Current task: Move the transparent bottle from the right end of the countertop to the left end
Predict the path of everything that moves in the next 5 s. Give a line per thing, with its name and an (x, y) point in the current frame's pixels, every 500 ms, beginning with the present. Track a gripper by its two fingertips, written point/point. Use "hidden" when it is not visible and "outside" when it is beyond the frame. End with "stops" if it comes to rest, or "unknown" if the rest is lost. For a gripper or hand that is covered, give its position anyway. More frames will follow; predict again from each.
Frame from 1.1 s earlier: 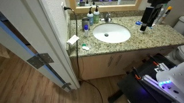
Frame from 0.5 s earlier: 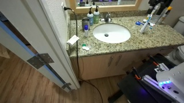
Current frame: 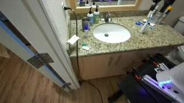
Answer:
transparent bottle: (157, 17) (157, 17) (157, 17) (157, 17) (157, 17) (157, 17) (157, 17) (157, 17) (157, 17) (157, 17) (158, 12)
gripper: (160, 12)/(151, 10) (165, 7)/(155, 4) (165, 5)/(155, 1) (169, 3)/outside (164, 9)/(157, 4) (165, 10)/(158, 6) (162, 13)/(158, 8) (162, 13)/(159, 8) (161, 15)/(158, 11) (160, 16)/(158, 13) (160, 14)/(158, 11)

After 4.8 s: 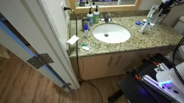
transparent bottle: (156, 17) (160, 6) hidden (153, 0) (153, 1) (143, 7) (138, 12) (125, 19) (113, 27) (101, 32) (95, 34)
gripper: (159, 16)/(158, 13) (164, 4)/outside outside outside outside (150, 3)/(142, 1) (144, 7)/(136, 5) (124, 21)/(116, 20) (116, 24)/(108, 23) (102, 32)/(95, 31) (99, 32)/(93, 31)

